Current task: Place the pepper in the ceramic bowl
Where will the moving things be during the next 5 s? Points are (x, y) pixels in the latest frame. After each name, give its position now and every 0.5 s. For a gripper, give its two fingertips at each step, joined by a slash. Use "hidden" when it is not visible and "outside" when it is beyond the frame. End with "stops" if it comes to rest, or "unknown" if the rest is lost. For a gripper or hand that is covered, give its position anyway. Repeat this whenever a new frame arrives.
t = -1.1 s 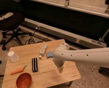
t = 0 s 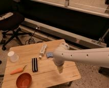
robot's right gripper: (59, 71)/(52, 60) (59, 71)/(52, 60) (59, 71)/(52, 60) (59, 71)/(52, 60) (49, 67)/(41, 58) (39, 64)/(30, 56) (30, 67)/(21, 59) (20, 71)/(11, 63) (15, 73)/(5, 65) (17, 73)/(5, 68) (20, 73)/(9, 68)

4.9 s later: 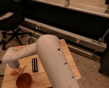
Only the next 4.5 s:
orange toy carrot: (18, 71) (18, 71) (17, 71) (17, 71) (19, 71) (22, 70) (24, 72) (27, 76) (22, 78) (23, 80)
robot's right gripper: (20, 74)/(9, 68) (19, 73)/(12, 69) (16, 71)/(15, 71) (16, 71)/(16, 71) (19, 69)/(19, 69) (21, 68)/(20, 68) (25, 70)/(24, 69) (31, 74)/(23, 71) (30, 76)/(15, 72) (29, 78)/(15, 74)

